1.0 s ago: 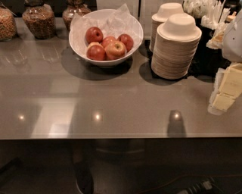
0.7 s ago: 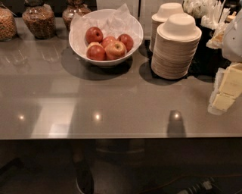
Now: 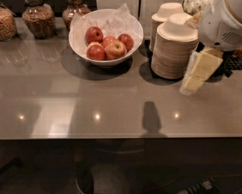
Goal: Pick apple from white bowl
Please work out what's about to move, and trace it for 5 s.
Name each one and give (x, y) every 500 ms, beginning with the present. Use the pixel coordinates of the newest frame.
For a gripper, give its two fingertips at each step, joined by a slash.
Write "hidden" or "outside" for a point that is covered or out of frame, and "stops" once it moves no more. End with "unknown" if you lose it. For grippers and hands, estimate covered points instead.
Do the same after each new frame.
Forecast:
robot gripper with yellow fingers: (185, 92)/(187, 23) (163, 74)/(166, 9) (142, 61)/(152, 2) (140, 60)/(151, 2) (134, 56)/(146, 7) (127, 52)/(140, 13) (121, 50)/(133, 18) (117, 50)/(129, 22) (112, 53)/(124, 29) (110, 54)/(123, 34) (110, 54)/(122, 37)

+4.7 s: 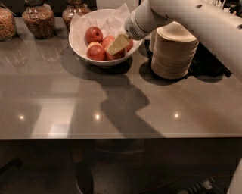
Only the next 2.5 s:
red-yellow apple: (115, 50) (116, 50) (117, 49) (119, 49) (120, 47) (123, 44)
robot gripper with yellow fingers: (110, 54)/(122, 35) (110, 55)/(121, 38) (111, 56)/(121, 40) (112, 56)/(120, 40) (114, 56)/(121, 40) (117, 52)/(124, 37)

